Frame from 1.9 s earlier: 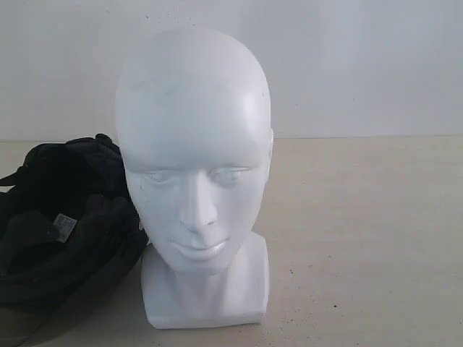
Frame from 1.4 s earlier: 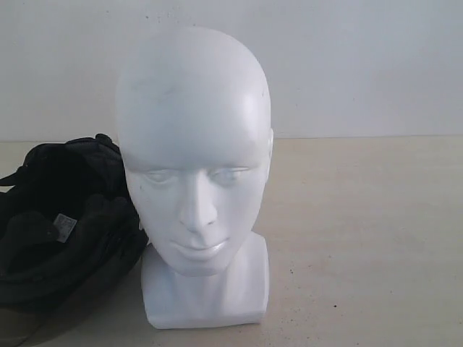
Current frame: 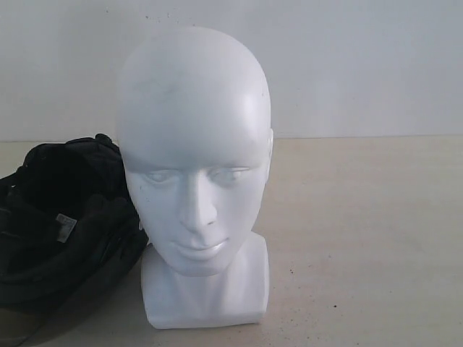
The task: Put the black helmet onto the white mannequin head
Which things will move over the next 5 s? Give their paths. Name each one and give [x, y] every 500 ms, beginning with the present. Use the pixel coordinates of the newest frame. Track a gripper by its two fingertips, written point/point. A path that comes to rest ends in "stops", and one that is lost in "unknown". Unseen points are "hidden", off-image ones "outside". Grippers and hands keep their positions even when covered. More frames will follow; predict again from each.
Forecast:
black helmet with tinted visor: [55, 230] [55, 230] [55, 230] [55, 230] [55, 230] [53, 227] [49, 218] [41, 214] [24, 167] [4, 109] hidden
left gripper: [58, 227]/[45, 253] [80, 235]/[66, 265] [98, 241]/[83, 273] [106, 239]/[90, 273] [116, 244]/[103, 278] [115, 241]/[105, 270] [118, 243]/[111, 268] [105, 225]/[99, 248] outside outside outside

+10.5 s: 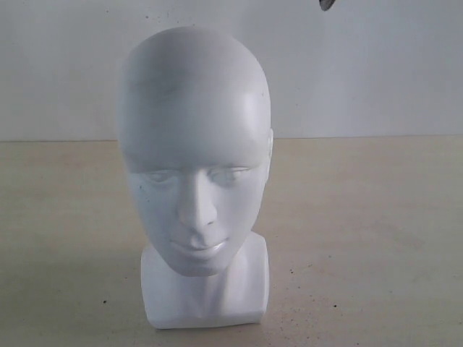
black helmet with tinted visor: [279, 0] [264, 0] [246, 0] [219, 3] [210, 18] [203, 31] [195, 43] [190, 51] [187, 53] [195, 78] [198, 95]
left gripper: outside outside outside [142, 0]/[153, 0] [112, 0]/[119, 0] [104, 4]/[111, 10] [96, 7]/[103, 19] [92, 10]/[99, 24] [90, 12]/[98, 26] [100, 30]/[107, 45] [107, 52]/[113, 65]

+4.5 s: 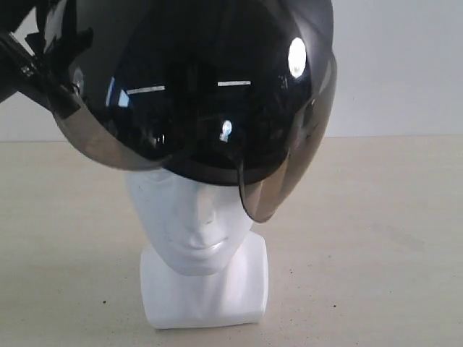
black helmet with tinted visor: [195, 78] [198, 95] [197, 97] [197, 104] [197, 111] stops
left gripper: [100, 30]/[107, 45] [107, 52]/[113, 65] [106, 55]/[111, 68] [67, 83]/[75, 96] [28, 110]/[38, 123] [7, 108]/[14, 120] [4, 97]/[8, 109] [14, 102]/[24, 122] [4, 55]/[11, 70] outside [27, 1]/[28, 7]
right gripper: outside outside outside outside outside outside outside outside outside [412, 207]/[414, 221] [361, 143]/[361, 156]

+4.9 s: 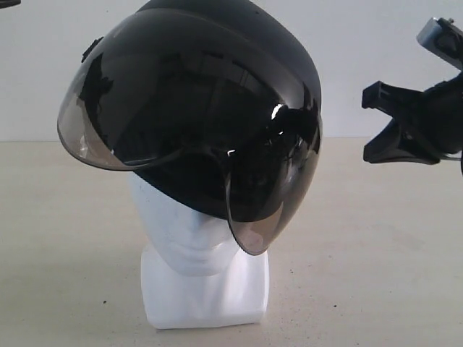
black helmet with tinted visor: [197, 114] [197, 114] [197, 114] [196, 114] [195, 114] [195, 114] [191, 113] [195, 112] [196, 110] [197, 108] [198, 104]
left gripper: [19, 0]/[20, 2] [58, 5]/[59, 27] [64, 24]/[67, 46] [77, 26]/[79, 48] [89, 27]/[91, 50] [93, 30]/[94, 54] [96, 39]/[94, 62] [96, 47]/[93, 70] [97, 38]/[96, 61] [98, 28]/[99, 53] [97, 29]/[98, 54]
right gripper: [365, 147]/[365, 160] [346, 127]/[345, 140] [329, 119]/[326, 132] [322, 113]/[320, 128] [315, 107]/[314, 124] [315, 101]/[314, 120] [315, 80]/[315, 97] [302, 19]/[298, 39] [306, 41]/[303, 61] [310, 63]/[309, 82] [309, 64]/[308, 83]

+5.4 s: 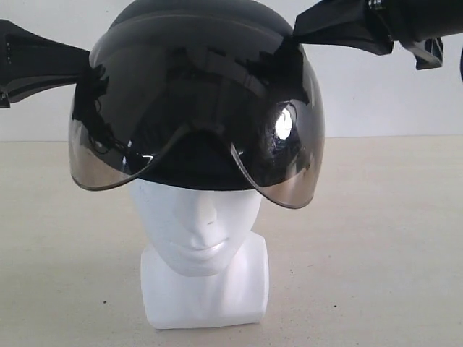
black helmet with tinted visor: [198, 98] [199, 97] [199, 96] [199, 95] [198, 96] [194, 100] [189, 106] [187, 106] [188, 107] [194, 109] [198, 116]
left gripper: [91, 53]/[90, 77] [74, 62]/[74, 85] [58, 72]/[58, 94] [43, 25]/[46, 48] [64, 6]/[66, 26] [89, 13]/[90, 45] [92, 6]/[94, 29] [100, 0]/[100, 10] [102, 1]/[103, 26] [103, 12]/[105, 42] [102, 36]/[104, 67]
right gripper: [297, 17]/[294, 38] [303, 13]/[300, 35] [308, 9]/[306, 31] [335, 34]/[332, 54] [302, 7]/[300, 31] [274, 17]/[273, 41] [263, 29]/[263, 54] [263, 30]/[263, 54] [263, 30]/[263, 54] [264, 32]/[263, 57] [263, 39]/[264, 65]

